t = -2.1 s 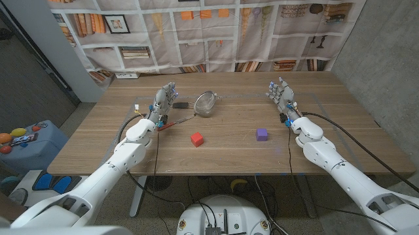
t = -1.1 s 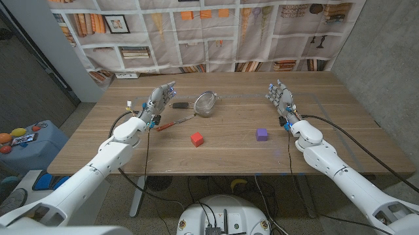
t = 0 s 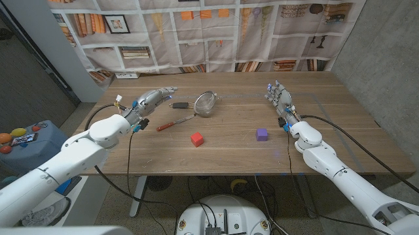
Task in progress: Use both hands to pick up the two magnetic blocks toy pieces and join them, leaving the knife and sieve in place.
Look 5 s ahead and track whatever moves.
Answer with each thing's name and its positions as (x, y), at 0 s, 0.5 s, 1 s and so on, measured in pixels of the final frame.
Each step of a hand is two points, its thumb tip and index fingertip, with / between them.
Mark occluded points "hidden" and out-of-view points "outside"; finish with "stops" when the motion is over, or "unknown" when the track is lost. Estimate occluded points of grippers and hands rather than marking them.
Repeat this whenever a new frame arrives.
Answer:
left robot hand: (173, 92)/(177, 88) (173, 96)/(176, 91) (176, 103)/(180, 96) (179, 109)/(185, 101) (183, 116)/(190, 105) (185, 120)/(194, 108) (183, 124)/(197, 114) (184, 129)/(198, 117) (186, 134)/(200, 119) (187, 137)/(200, 122) (188, 140)/(201, 124)
right robot hand: (269, 86)/(276, 81) (270, 87)/(277, 83) (272, 88)/(279, 84) (274, 90)/(281, 86) (276, 92)/(283, 87) (279, 92)/(285, 88) (280, 93)/(286, 89) (281, 93)/(288, 90) (282, 94)/(289, 90) stops

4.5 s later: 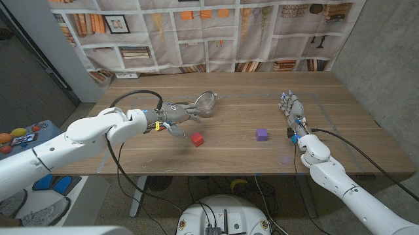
red magnetic cube: (197, 139) (197, 139) (197, 139) (197, 139) (197, 139) (197, 139) (198, 139) (198, 138) (199, 134) (199, 131) (200, 128)
left robot hand: (187, 137)/(200, 122) (188, 140)/(201, 124) (189, 143)/(202, 126) (191, 145)/(203, 128) (192, 145)/(203, 129) (193, 145)/(202, 131) (194, 144)/(201, 131) (195, 142)/(200, 130) (196, 139)/(201, 127) (197, 136)/(202, 124) (198, 133)/(202, 120)

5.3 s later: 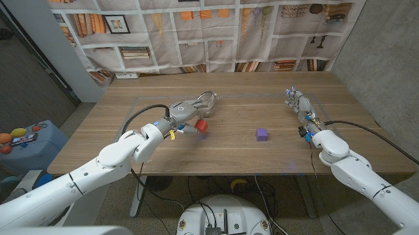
red magnetic cube: (201, 126) (204, 124) (205, 121) (206, 119) (208, 116) (208, 113) (208, 110) (209, 106) (211, 104) (214, 102) (215, 101)
left robot hand: (199, 131)/(202, 119) (202, 129)/(206, 117) (204, 127)/(207, 114) (205, 124)/(207, 112) (207, 121)/(208, 109) (208, 118)/(207, 106) (209, 115)/(207, 102) (211, 113)/(206, 101) (214, 110)/(207, 98) (217, 108)/(210, 96) (218, 107)/(211, 96)
right robot hand: (287, 92)/(292, 87) (288, 100)/(286, 89) (283, 103)/(283, 92) (277, 106)/(279, 95) (272, 110)/(276, 97) (269, 118)/(272, 102) (267, 125)/(268, 107) (268, 132)/(266, 109) (267, 135)/(265, 113) (265, 138)/(262, 117) (264, 139)/(261, 120)

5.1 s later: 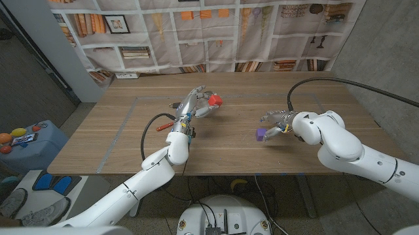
red magnetic cube: (215, 101) (217, 100) (218, 99) (219, 100) (220, 100) (220, 101) (221, 101) (222, 102) (226, 100) (228, 99) (229, 97)
purple magnetic cube: (262, 134) (262, 134) (262, 134) (262, 134) (262, 134) (262, 134) (263, 133) (264, 126) (265, 121) (264, 115) (264, 109)
left robot hand: (218, 106)/(211, 95) (219, 104)/(212, 95) (221, 103)/(213, 95) (222, 104)/(215, 95) (222, 104)/(215, 96) (223, 104)/(215, 96) (223, 104)/(216, 97) (225, 105)/(217, 97) (228, 103)/(221, 97) (230, 102)/(223, 97) (231, 101)/(224, 95)
right robot hand: (264, 140)/(261, 121) (263, 140)/(261, 123) (264, 140)/(262, 126) (264, 139)/(262, 127) (263, 139)/(262, 127) (263, 138)/(262, 127) (264, 137)/(263, 125) (266, 131)/(264, 119) (266, 125)/(267, 113) (266, 118)/(268, 108) (266, 113)/(268, 103)

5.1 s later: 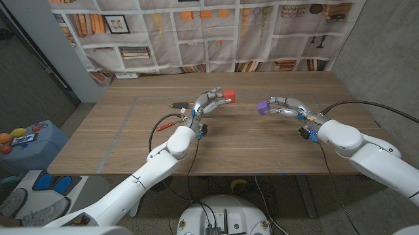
red magnetic cube: (229, 97) (231, 96) (233, 96) (236, 96) (238, 97) (240, 97) stops
purple magnetic cube: (264, 108) (263, 103) (261, 98) (259, 96) (258, 96) (256, 96) stops
left robot hand: (231, 101)/(225, 95) (233, 99)/(227, 94) (234, 99)/(228, 94) (237, 99)/(231, 94) (239, 99)/(234, 94) (241, 99)/(235, 95) stops
right robot hand: (266, 112)/(268, 102) (264, 107)/(267, 98) (262, 102)/(266, 94) (260, 100)/(264, 93) (259, 100)/(263, 93) (258, 99)/(261, 93) stops

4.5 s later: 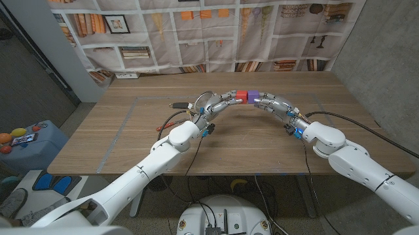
red magnetic cube: (242, 97) (242, 98) (243, 98) (245, 98) (247, 97) (250, 98) (253, 101) (256, 103) (257, 105) (258, 107) (259, 109)
purple magnetic cube: (253, 97) (254, 98) (255, 98) (256, 97) (258, 96) (260, 96) (262, 98) (263, 99) (264, 100) stops
left robot hand: (242, 101)/(237, 95) (242, 101)/(238, 95) (242, 102)/(238, 95) (239, 99)/(236, 91) (235, 95)/(233, 85) (230, 90)/(227, 81) (222, 86)/(218, 78) (214, 82)/(209, 74) (205, 81)/(199, 75) (194, 83)/(189, 78) (184, 84)/(179, 80)
right robot hand: (255, 101)/(259, 95) (255, 101)/(259, 95) (256, 101)/(260, 95) (258, 101)/(261, 94) (259, 100)/(263, 93) (262, 100)/(265, 93) (264, 101)/(266, 93) (267, 101)/(268, 93) (267, 102)/(268, 93) (267, 103)/(266, 94) (267, 104)/(265, 95)

